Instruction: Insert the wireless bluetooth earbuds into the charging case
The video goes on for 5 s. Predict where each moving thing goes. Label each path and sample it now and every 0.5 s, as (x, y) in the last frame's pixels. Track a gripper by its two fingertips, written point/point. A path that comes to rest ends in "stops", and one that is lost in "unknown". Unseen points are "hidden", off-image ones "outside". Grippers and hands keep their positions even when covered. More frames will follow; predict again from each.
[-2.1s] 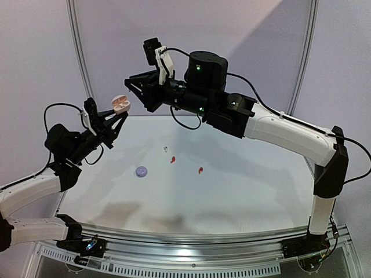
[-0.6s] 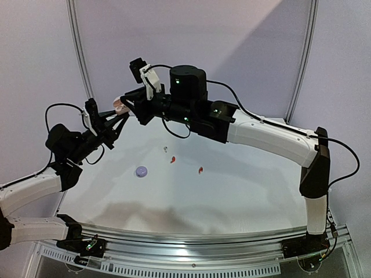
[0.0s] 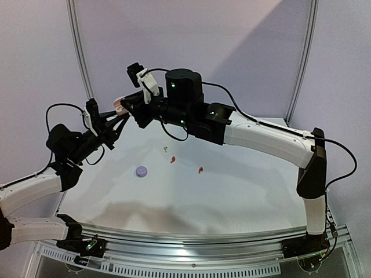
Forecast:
pink charging case: (122, 106) (122, 107) (121, 108) (115, 111) (110, 114) (108, 116) (106, 117) stops
white earbud: (123, 106) (123, 108) hidden (115, 112) (112, 113) (110, 116) (109, 117) stops
robot's left gripper: (125, 110)/(128, 114) (125, 111)/(128, 115) (124, 111)/(127, 115) (115, 118)/(119, 119) (111, 120)/(114, 121) (109, 123)/(112, 124) (107, 124)/(111, 125) stops
robot's right gripper: (123, 102)/(126, 100) (123, 105)/(129, 100) (120, 106)/(133, 96) (146, 82)/(164, 80) (151, 132)/(162, 134) (158, 127)/(166, 131) (162, 139)/(168, 144) (161, 141)/(167, 144) (158, 146)/(162, 148) (154, 155)/(158, 155) (154, 164)/(157, 163)

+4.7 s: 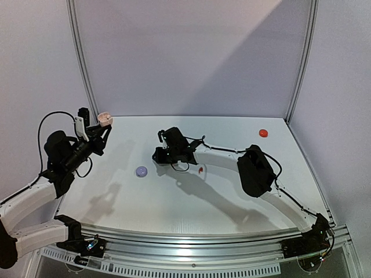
pink charging case: (105, 119) (105, 120) (105, 121) (106, 121) (106, 121) (107, 122) (107, 122) (109, 121) (111, 121) (113, 120) (117, 119)
white earbud: (107, 119) (107, 120) (108, 120) (108, 121) (108, 121) (109, 121) (109, 121) (111, 121) (113, 120) (116, 120) (119, 119)
robot's left gripper: (106, 125)/(110, 126) (106, 126)/(110, 127) (106, 127)/(110, 128) (107, 127)/(111, 129) (108, 128)/(111, 129) (108, 128)/(111, 129) (108, 128)/(111, 129) (108, 128)/(111, 129) (108, 128)/(112, 129) (114, 126)/(117, 128) (120, 122)/(122, 126)
robot's right gripper: (153, 158)/(156, 158) (154, 168)/(156, 167) (164, 176)/(167, 175) (172, 182)/(176, 180) (167, 168)/(176, 164) (171, 178)/(178, 174) (172, 182)/(176, 179) (172, 184)/(176, 181) (173, 183)/(176, 182) (158, 134)/(160, 133) (112, 79)/(116, 76)

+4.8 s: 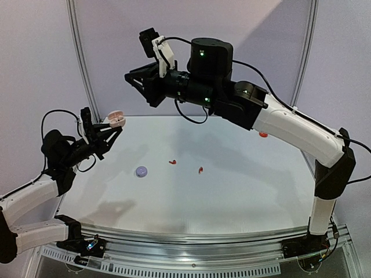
robot's right gripper: (128, 77)/(131, 74) (105, 102)/(107, 99) (108, 107)/(110, 104) (108, 109)/(111, 106) (109, 114)/(112, 110) (110, 116)/(112, 113) (111, 115)/(113, 112) (110, 114)/(112, 111) (108, 106)/(110, 104) (114, 109)/(116, 106) (170, 99)/(172, 98)

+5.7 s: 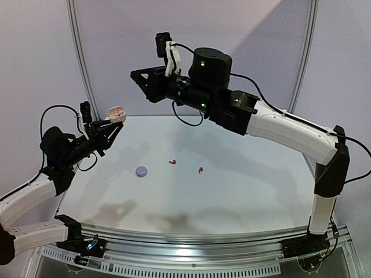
robot's right gripper: (132, 75)/(135, 74) (108, 93)/(110, 91) (104, 98)/(106, 96) (105, 107)/(106, 104) (106, 110)/(108, 107) (108, 110)/(110, 107) (107, 104)/(109, 101) (108, 110)/(109, 107) (110, 110)/(112, 108) stops

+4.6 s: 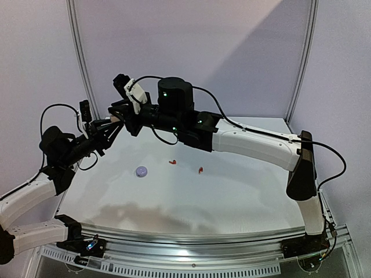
robot's right gripper: (111, 109)/(113, 107) (111, 110)/(113, 107) (111, 111)/(114, 107) (111, 109)/(113, 107) (130, 99)/(133, 97) (198, 152)/(201, 151) (207, 189)/(209, 189) (209, 196)/(212, 196) (207, 198)/(215, 196) (194, 182)/(215, 175) (205, 193)/(219, 188)

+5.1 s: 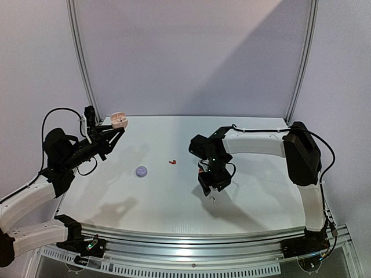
pink charging case: (119, 120) (119, 120) (119, 120) (119, 120) (120, 121) (125, 123) (125, 124) (125, 125) (126, 125) (127, 126) (129, 130)
white earbud: (122, 120) (122, 120) (122, 120) (122, 120) (123, 121) (128, 123) hidden hidden hidden hidden (133, 131)
white earbud: (214, 200) (214, 200) (214, 200) (207, 189) (201, 179) hidden hidden hidden hidden hidden (128, 132)
robot's left gripper: (121, 126)/(123, 129) (121, 126)/(123, 129) (121, 126)/(123, 129) (121, 126)/(123, 129) (122, 127)/(124, 130) (128, 129)/(130, 133) (128, 128)/(130, 133) (128, 128)/(130, 134) (128, 129)/(130, 134) (129, 131)/(131, 136) (130, 132)/(132, 137)
robot's right gripper: (206, 195)/(218, 190) (208, 197)/(216, 195) (209, 200)/(215, 197) (211, 200)/(213, 199) (192, 165)/(194, 164) (138, 102)/(141, 100) (115, 117)/(117, 113) (120, 122)/(122, 119) (120, 125)/(122, 121) (120, 129)/(125, 122) (114, 122)/(122, 112)

